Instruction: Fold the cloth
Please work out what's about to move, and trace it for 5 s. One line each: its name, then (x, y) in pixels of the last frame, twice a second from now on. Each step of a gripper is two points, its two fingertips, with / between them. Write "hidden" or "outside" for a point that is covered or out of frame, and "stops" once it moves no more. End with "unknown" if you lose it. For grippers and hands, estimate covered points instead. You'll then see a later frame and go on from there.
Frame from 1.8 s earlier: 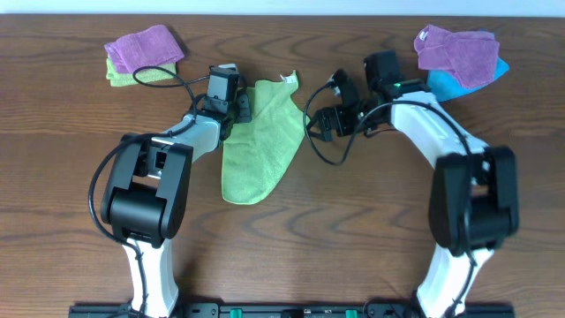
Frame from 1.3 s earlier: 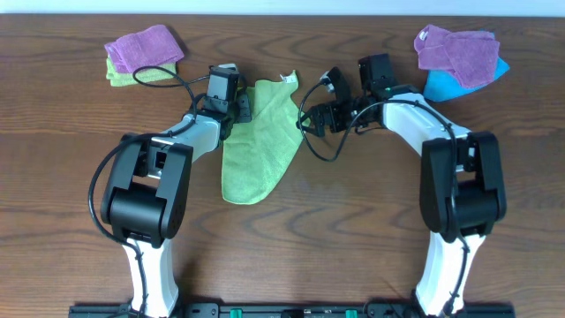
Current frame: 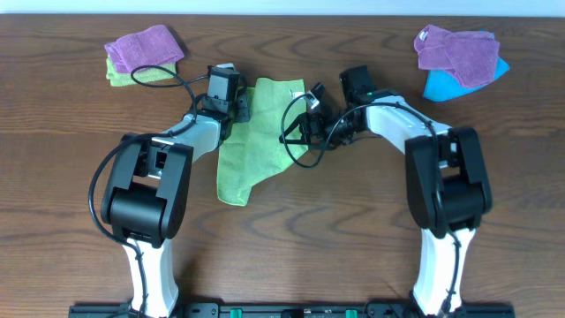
light green cloth with white tag: (260, 136) (258, 137) (270, 141) (271, 141) (271, 141) (271, 141) (272, 141) (275, 139) (279, 136) (285, 131) (289, 128)
robot's left gripper: (233, 101)/(234, 101) (233, 101)/(233, 101) (232, 101)/(232, 101) (231, 101)/(231, 101) (231, 103)/(232, 103) (232, 104)/(233, 104) (233, 104)/(233, 104) (234, 104)/(235, 104) (243, 90)/(243, 90) (242, 95)/(243, 95) (234, 93)/(235, 93)
robot's right gripper: (281, 140)/(298, 145) (281, 123)/(292, 125) (318, 141)/(355, 140) (337, 121)/(337, 121) (325, 112)/(325, 112) (324, 116)/(324, 116) (323, 116)/(323, 116) (319, 100)/(319, 100) (334, 87)/(334, 87) (342, 87)/(354, 84) (351, 67)/(373, 62)

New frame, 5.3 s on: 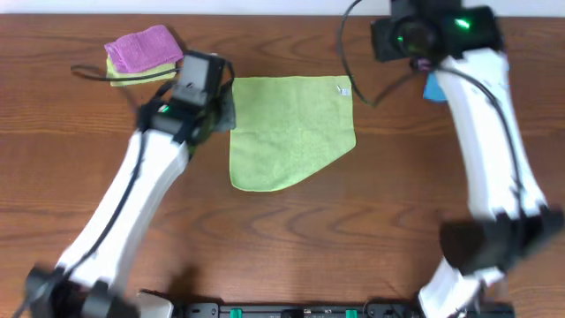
robot's left gripper: (213, 107)/(214, 107) (195, 165)/(196, 165) (225, 175)/(248, 171) (229, 189)/(251, 183) (226, 184)/(245, 180) (229, 187)/(242, 184) (236, 183)/(237, 182) (233, 195)/(233, 195) (237, 170)/(237, 169) (241, 133)/(242, 133) (230, 118)/(231, 118)
robot's right gripper: (375, 41)/(401, 35) (405, 131)/(442, 123) (379, 155)/(427, 147) (378, 153)/(426, 146) (378, 153)/(425, 146) (378, 152)/(425, 145) (379, 154)/(422, 151) (364, 160)/(404, 159) (348, 161)/(382, 163) (340, 163)/(371, 165) (330, 157)/(359, 157)

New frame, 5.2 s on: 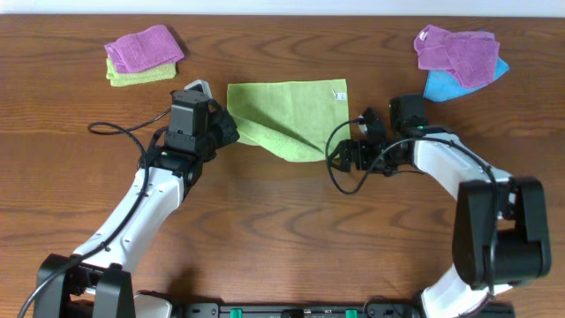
robot's left gripper: (230, 117)/(231, 117) (231, 100)/(231, 99) (231, 95)/(231, 94) (230, 94)/(231, 94) (230, 95)/(231, 94) (229, 96)/(230, 95) (229, 97)/(229, 97) stops
robot's right gripper: (328, 162)/(356, 164) (324, 155)/(351, 158) (318, 146)/(343, 150) (314, 152)/(336, 161) (321, 119)/(326, 130) (335, 101)/(328, 107) (345, 89)/(348, 112) (340, 138)/(370, 152) (352, 170)/(387, 171) (335, 173)/(361, 175) (319, 167)/(342, 168)

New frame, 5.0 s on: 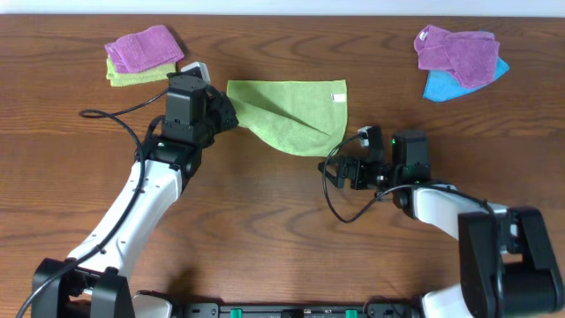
light green cloth with white tag: (294, 113) (294, 113) (291, 113) (281, 112) (279, 118) (279, 123) (284, 129) (275, 133) (280, 141) stops
robot's left gripper: (226, 99)/(227, 99) (226, 99)/(227, 99) (226, 99)/(226, 99) (224, 98)/(224, 98) (223, 98)/(224, 98) (223, 98)/(224, 98) (223, 98)/(224, 98) (221, 105)/(221, 105) (218, 106)/(219, 106) stops
robot's right gripper: (319, 167)/(342, 168) (313, 158)/(334, 158) (298, 153)/(317, 156) (296, 112)/(293, 107) (327, 98)/(319, 104) (323, 109)/(317, 121) (312, 108)/(315, 125) (268, 149)/(272, 161) (274, 184)/(297, 188) (299, 176)/(333, 168) (323, 156)/(323, 156)

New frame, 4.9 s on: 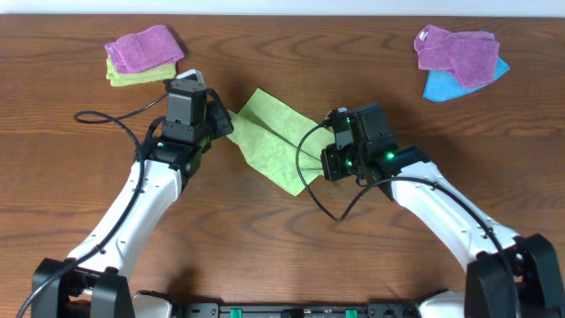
light green cloth with white tag: (282, 142) (282, 142) (282, 142) (286, 141) (291, 138) stops
robot's left gripper: (218, 109)/(218, 109) (218, 109)/(219, 109) (218, 109)/(219, 109) (219, 115)/(220, 115) (239, 150)/(240, 150) (243, 168)/(244, 168) (214, 137)/(248, 132) (207, 106)/(239, 99) (211, 79)/(239, 74) (230, 90)/(254, 85) (231, 94)/(255, 91)
robot's right gripper: (321, 158)/(321, 158) (328, 160)/(328, 160) (339, 159)/(339, 159) (343, 145)/(343, 145) (346, 109)/(346, 109) (368, 97)/(368, 97) (363, 96)/(378, 94) (348, 94)/(366, 92) (349, 103)/(367, 102) (360, 100)/(379, 101) (352, 106)/(372, 105)

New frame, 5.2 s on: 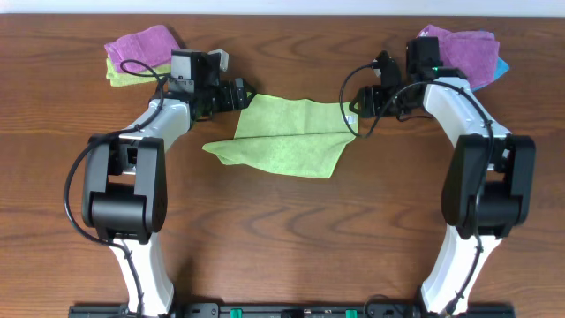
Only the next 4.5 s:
light green cloth with white tag: (290, 136) (290, 136) (290, 136) (290, 136) (290, 136) (290, 136) (290, 136) (290, 136) (292, 136) (293, 110)
robot's left gripper: (230, 94)/(255, 91) (234, 94)/(259, 93) (238, 95)/(261, 95) (251, 98)/(268, 98) (252, 99)/(267, 99) (236, 89)/(261, 90) (239, 94)/(262, 95) (246, 99)/(257, 99) (257, 97)/(258, 97) (260, 64)/(261, 64)
robot's right gripper: (351, 107)/(371, 106) (350, 109)/(368, 108) (350, 111)/(367, 111) (345, 116)/(358, 116) (348, 115)/(348, 115) (348, 118)/(348, 118) (348, 119)/(348, 119) (348, 119)/(348, 119) (348, 119)/(348, 119) (350, 89)/(350, 89)

